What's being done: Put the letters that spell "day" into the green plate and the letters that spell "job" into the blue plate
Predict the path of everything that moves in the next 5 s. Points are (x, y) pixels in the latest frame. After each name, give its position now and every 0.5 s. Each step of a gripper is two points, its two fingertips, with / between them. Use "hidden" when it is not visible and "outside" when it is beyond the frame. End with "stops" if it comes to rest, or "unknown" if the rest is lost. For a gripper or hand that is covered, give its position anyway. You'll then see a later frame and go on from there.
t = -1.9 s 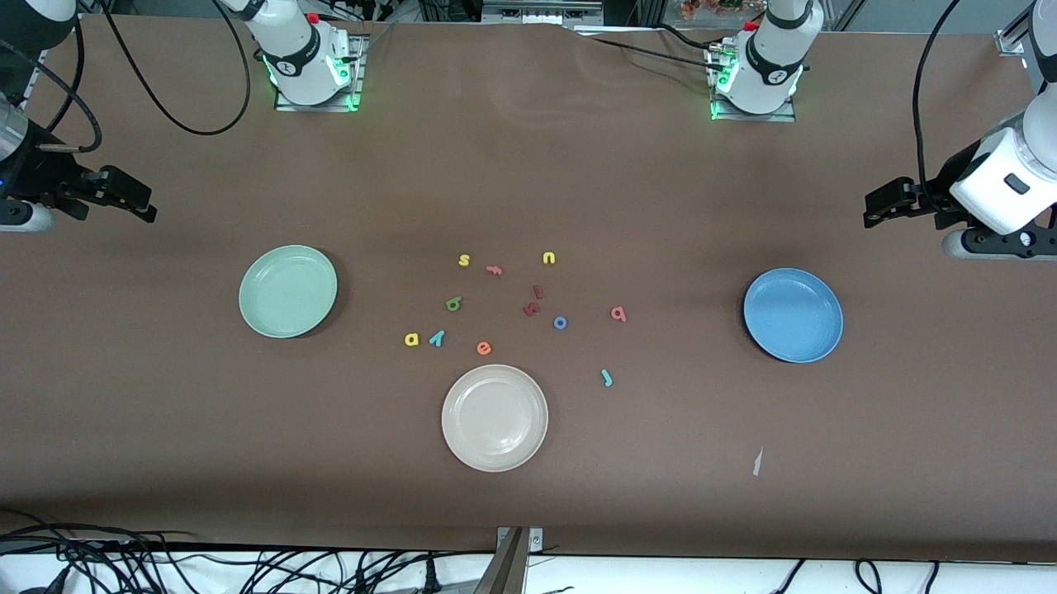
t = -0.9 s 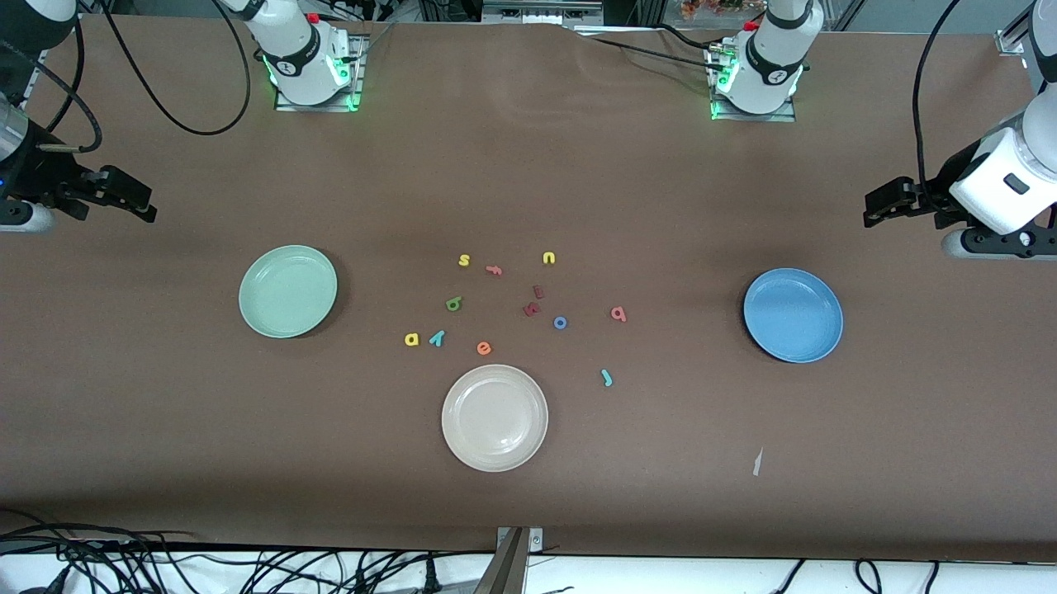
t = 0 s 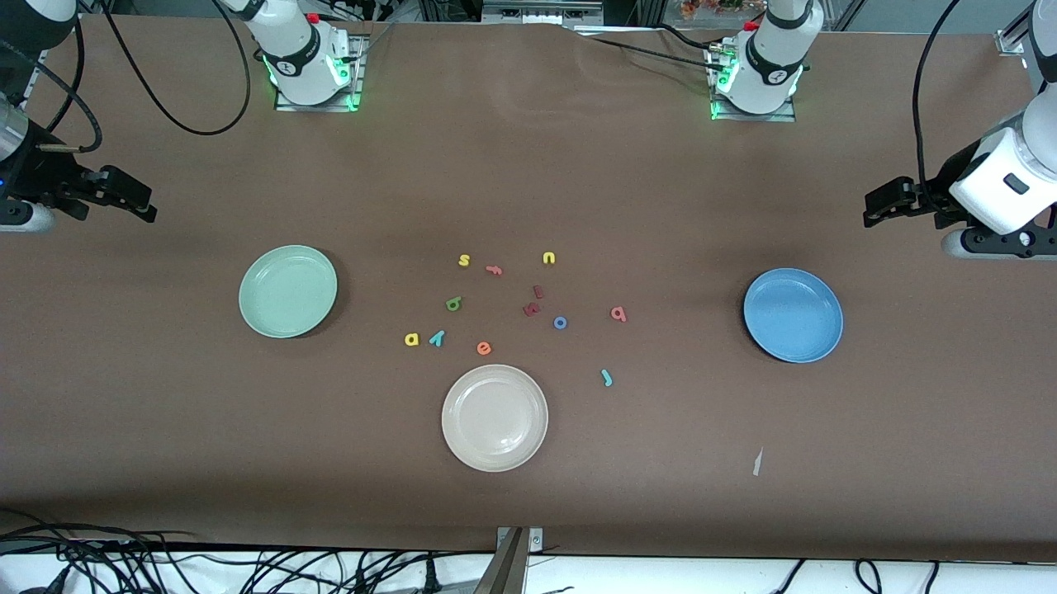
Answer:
robot's left gripper: (870, 223)/(937, 225) (870, 223)/(937, 225) (870, 223)/(937, 225) (870, 223)/(936, 225) (870, 223)/(936, 225) (868, 224)/(934, 226) (858, 228)/(922, 230) (831, 225)/(894, 228) (796, 237)/(858, 237) (687, 275)/(741, 269) (624, 283)/(669, 271)
robot's right gripper: (88, 214)/(150, 217) (88, 214)/(150, 217) (88, 214)/(150, 217) (88, 214)/(150, 217) (88, 214)/(150, 217) (88, 214)/(150, 217) (89, 214)/(151, 217) (114, 220)/(175, 220) (223, 272)/(276, 275) (355, 300)/(398, 316) (407, 310)/(438, 329)

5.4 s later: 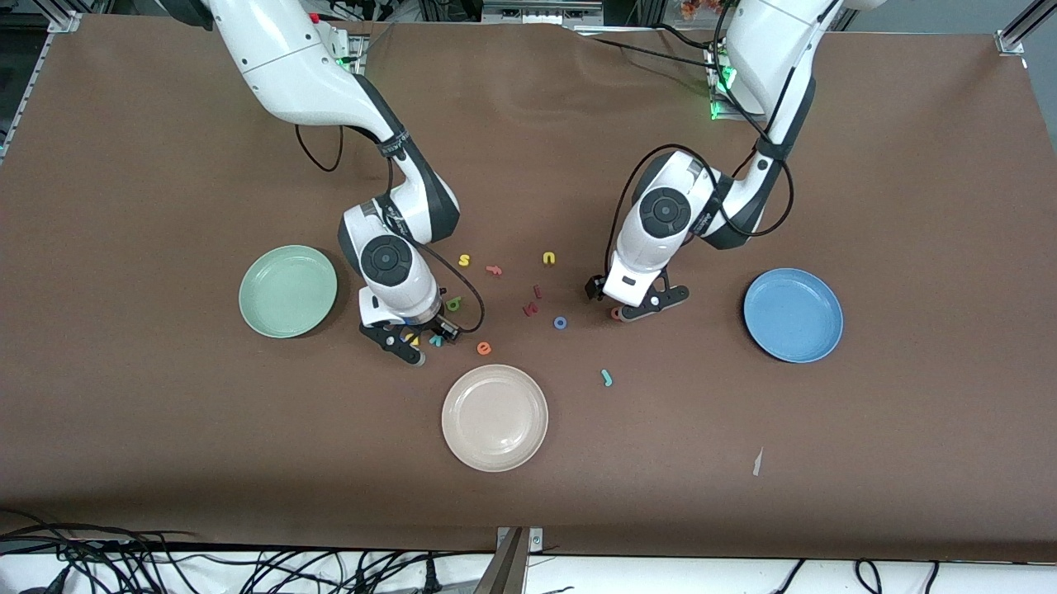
teal letter y: (436, 338) (436, 338) (406, 340) (305, 305) hidden hidden hidden (297, 289) stops
robot's left gripper: (599, 297)/(639, 283) (596, 308)/(632, 295) (598, 317)/(628, 306) (605, 318)/(627, 310) (611, 318)/(623, 313) (627, 320)/(639, 316) (708, 321)/(722, 320) (764, 310)/(778, 311) (770, 307)/(801, 311) (704, 327)/(752, 329) (630, 358)/(675, 350)
robot's right gripper: (423, 322)/(446, 337) (429, 334)/(440, 340) (408, 334)/(415, 337) (288, 303)/(295, 305) (285, 280)/(296, 283) (289, 287)/(333, 295) (370, 320)/(413, 329) (388, 333)/(413, 336) (393, 335)/(417, 338) (397, 339)/(420, 341) (402, 339)/(415, 339)

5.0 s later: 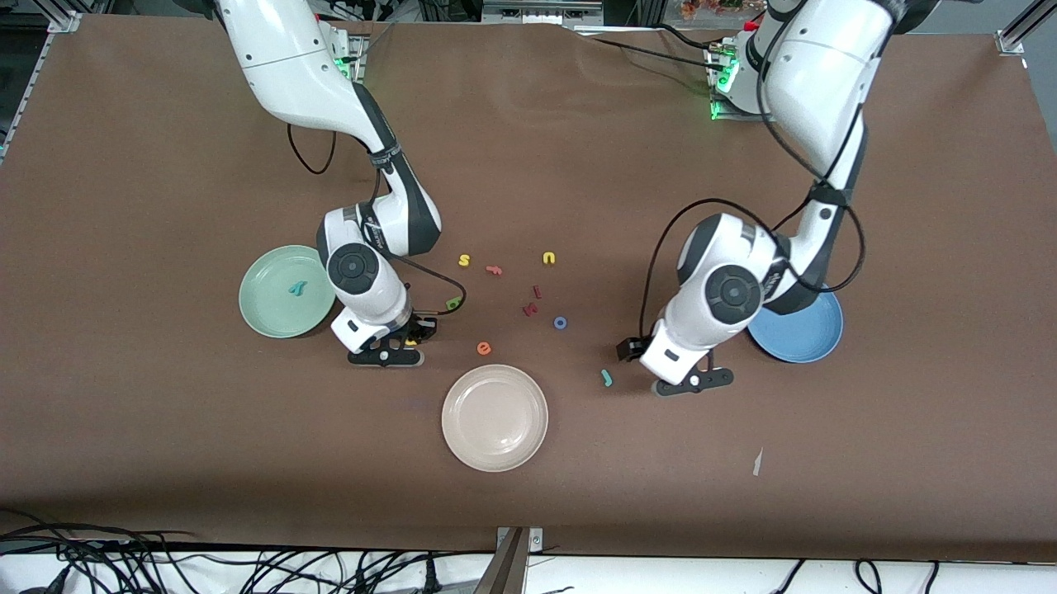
yellow letter a: (411, 340) (329, 315) (285, 292) (274, 276) (274, 276) (274, 276) (274, 276) (274, 276) (274, 276) (274, 276) hidden
green letter d: (453, 304) (453, 304) (453, 304) (453, 304) (453, 304) (453, 304) hidden hidden hidden (404, 305) (335, 300)
teal letter j: (606, 378) hidden hidden hidden hidden hidden hidden hidden hidden (763, 300) (763, 300)
robot's left gripper: (629, 358)/(674, 350) (597, 372)/(635, 358) (598, 377)/(626, 364) (608, 376)/(613, 373) (620, 374)/(624, 371) (702, 337)/(708, 336) (759, 299)/(764, 298) (770, 301)/(790, 301) (700, 313)/(746, 311) (603, 325)/(647, 315) (557, 327)/(597, 313)
robot's right gripper: (402, 339)/(414, 339) (317, 321)/(331, 319) (273, 272)/(286, 271) (257, 267)/(292, 264) (317, 275)/(362, 281) (399, 286)/(433, 308) (430, 296)/(458, 320) (443, 293)/(465, 311) (450, 300)/(459, 308) (401, 298)/(412, 305) (322, 293)/(334, 297)

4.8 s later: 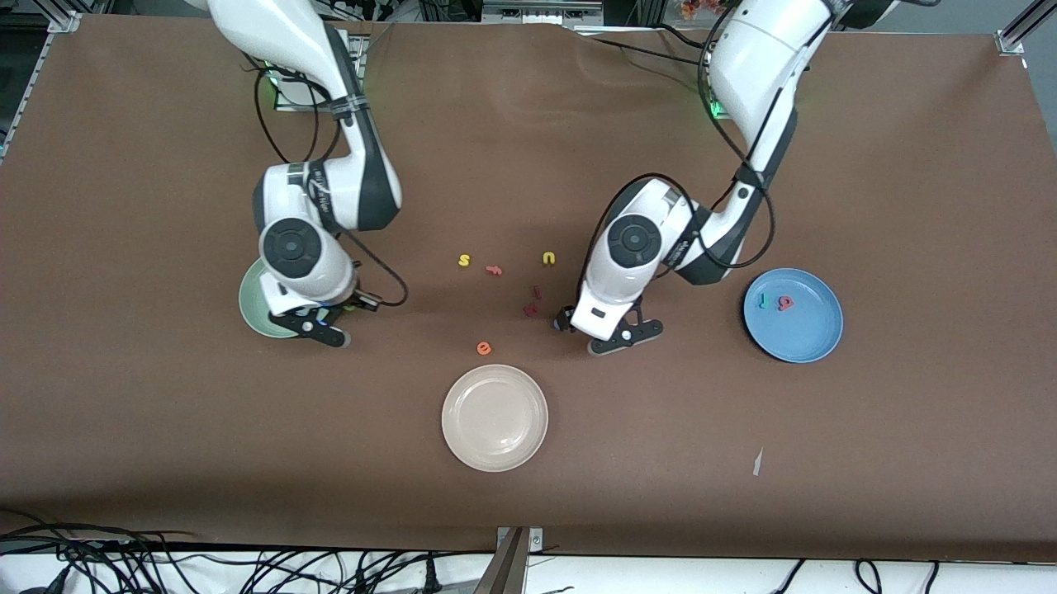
green letter d: (348, 305) (315, 294) stops
robot's left gripper: (572, 329)/(614, 316) (548, 326)/(586, 312) (548, 326)/(579, 314) (551, 322)/(571, 314) (556, 321)/(567, 316) (561, 323)/(572, 318) (619, 316)/(632, 312) (718, 291)/(731, 290) (772, 294)/(785, 294) (803, 287)/(845, 289) (843, 277)/(897, 276)
robot's right gripper: (344, 297)/(356, 302) (308, 288)/(320, 291) (289, 274)/(328, 284) (253, 274)/(305, 277) (177, 264)/(237, 268) (126, 264)/(192, 264) (122, 241)/(186, 236) (109, 217)/(172, 213) (103, 211)/(166, 208) (106, 213)/(169, 211) (97, 212)/(161, 211)

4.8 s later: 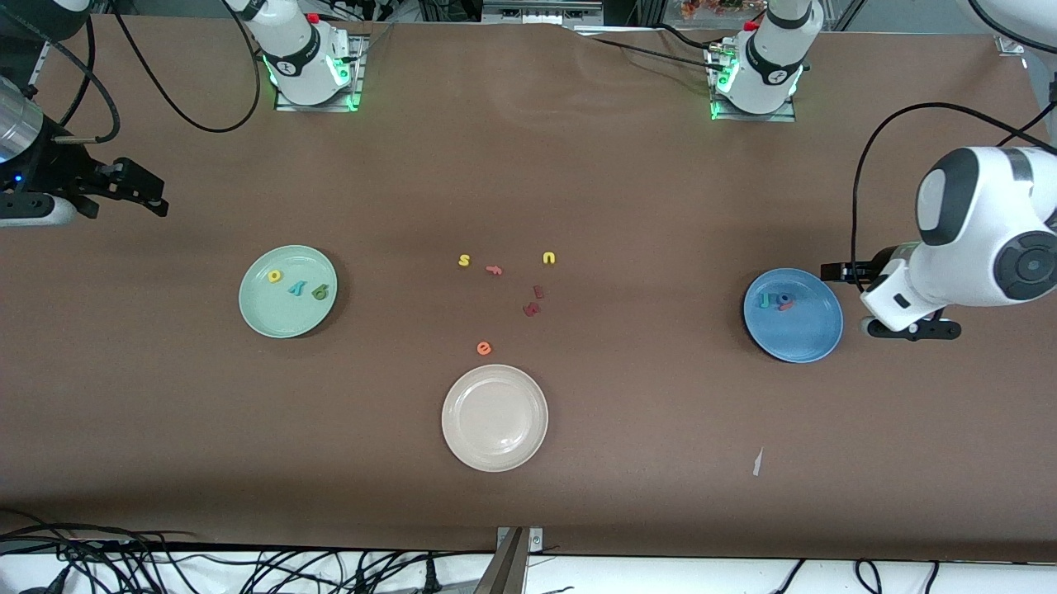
robot's left gripper: (829, 276)/(882, 278) (873, 266)/(928, 263) (894, 243)/(958, 242) (881, 232)/(948, 236) (885, 229)/(952, 234) (888, 228)/(954, 233) (887, 225)/(954, 229) (885, 223)/(951, 228) stops
robot's right gripper: (99, 212)/(162, 211) (98, 213)/(162, 211) (99, 212)/(163, 210) (100, 210)/(163, 209) (90, 211)/(153, 211) (92, 209)/(155, 209) (93, 204)/(155, 205) (75, 215)/(136, 218) stops

